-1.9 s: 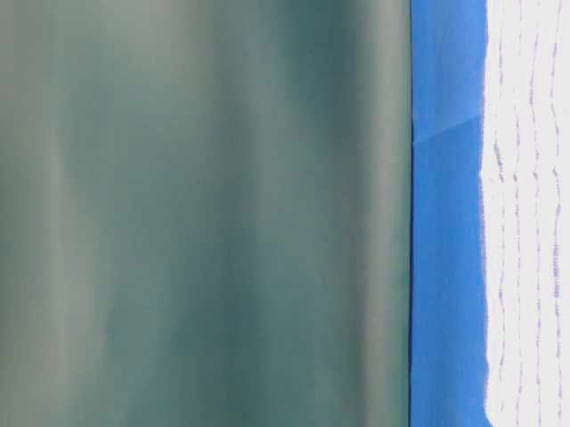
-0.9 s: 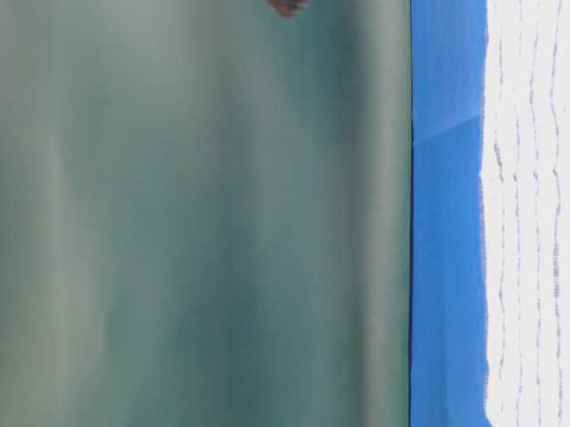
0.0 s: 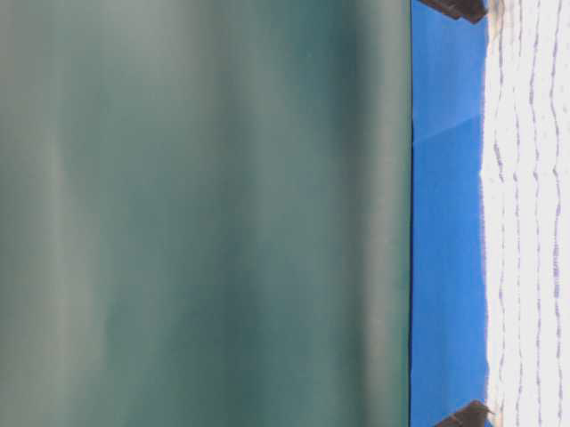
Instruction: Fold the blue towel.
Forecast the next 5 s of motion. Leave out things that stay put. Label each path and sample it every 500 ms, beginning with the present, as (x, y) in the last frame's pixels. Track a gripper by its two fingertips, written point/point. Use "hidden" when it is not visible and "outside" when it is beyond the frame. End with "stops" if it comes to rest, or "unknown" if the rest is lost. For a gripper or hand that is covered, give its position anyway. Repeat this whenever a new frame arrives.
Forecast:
white towel with blue stripes: (528, 213) (528, 213) (526, 211) (521, 210) (516, 208) (509, 211) (495, 209) (547, 258) (568, 214) stops
left gripper: (491, 413)/(481, 404) (493, 407)/(485, 399) (492, 403)/(486, 396) (483, 408)/(477, 402) (472, 414)/(467, 407) (446, 407)/(440, 399) outside outside outside outside outside
right gripper: (474, 21)/(485, 13) (484, 12)/(493, 7) (488, 6)/(495, 2) (467, 8)/(474, 3) (445, 10)/(453, 4) (439, 9)/(446, 4) outside outside outside outside outside

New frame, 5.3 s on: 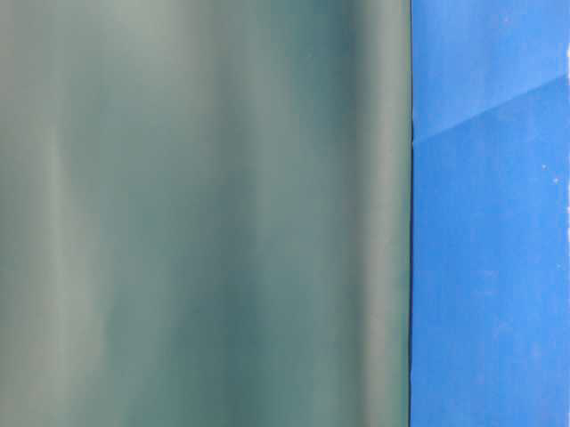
white towel with blue stripes: (568, 213) (568, 213) (568, 212) (568, 203) (564, 207) (539, 227) (508, 208) (467, 142) (437, 70) (457, 76) (500, 144)
left gripper: outside outside outside outside outside outside (431, 358)/(423, 352) (377, 182)/(364, 176) (331, 34)/(314, 32) (383, 24)/(368, 23) (506, 112)/(489, 108)
right gripper: outside outside outside outside outside outside (394, 46)/(401, 41) (331, 106)/(339, 99) (312, 111)/(320, 104) (340, 145)/(347, 138) (381, 214)/(388, 207)

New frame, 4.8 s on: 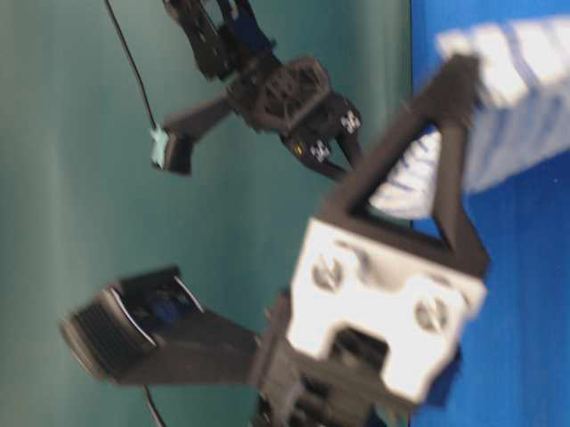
white towel with blue stripes: (494, 116) (508, 186) (509, 206) (515, 211) (517, 212) (517, 212) (517, 212) (517, 212) (516, 212) (512, 212) (505, 216)
left gripper: (476, 61)/(460, 58) (551, 189)/(532, 183) (567, 264)/(564, 258) (543, 385)/(530, 371) (401, 372)/(388, 361) (342, 328)/(329, 320) (378, 292)/(366, 286) (429, 264)/(420, 259) (466, 260)/(458, 254) (458, 261)/(451, 256) (430, 260)/(423, 255)
right gripper: (371, 191)/(378, 185) (396, 247)/(403, 239) (405, 252)/(412, 245) (382, 250)/(391, 243) (352, 179)/(361, 172) (340, 133)/(350, 126) (389, 142)/(398, 135) (444, 159)/(452, 152) (463, 163)/(470, 157) (457, 165)/(463, 159) (438, 170)/(445, 163)

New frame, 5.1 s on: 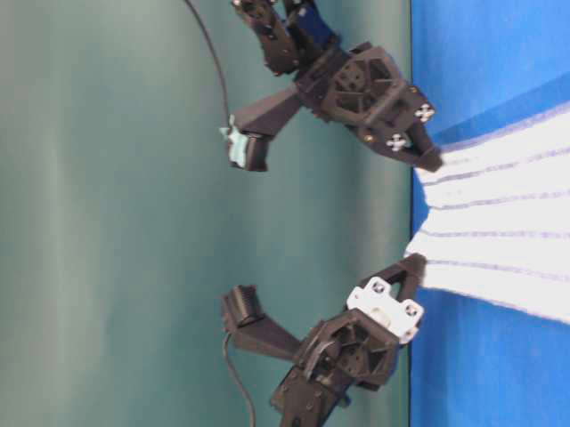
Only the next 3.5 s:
white towel with blue stripes: (503, 216) (500, 218) (509, 215) (532, 214) (548, 219) stops
left gripper: (425, 260)/(418, 254) (432, 269)/(423, 264) (466, 281)/(453, 275) (535, 302)/(525, 296) (568, 321)/(568, 312) (568, 349)/(568, 330) (568, 378)/(568, 363) outside
right gripper: (435, 171)/(442, 164) (438, 164)/(446, 156) (468, 142)/(478, 132) (528, 120)/(536, 106) (568, 101)/(568, 84) (567, 88)/(568, 68) (550, 82)/(566, 64) outside

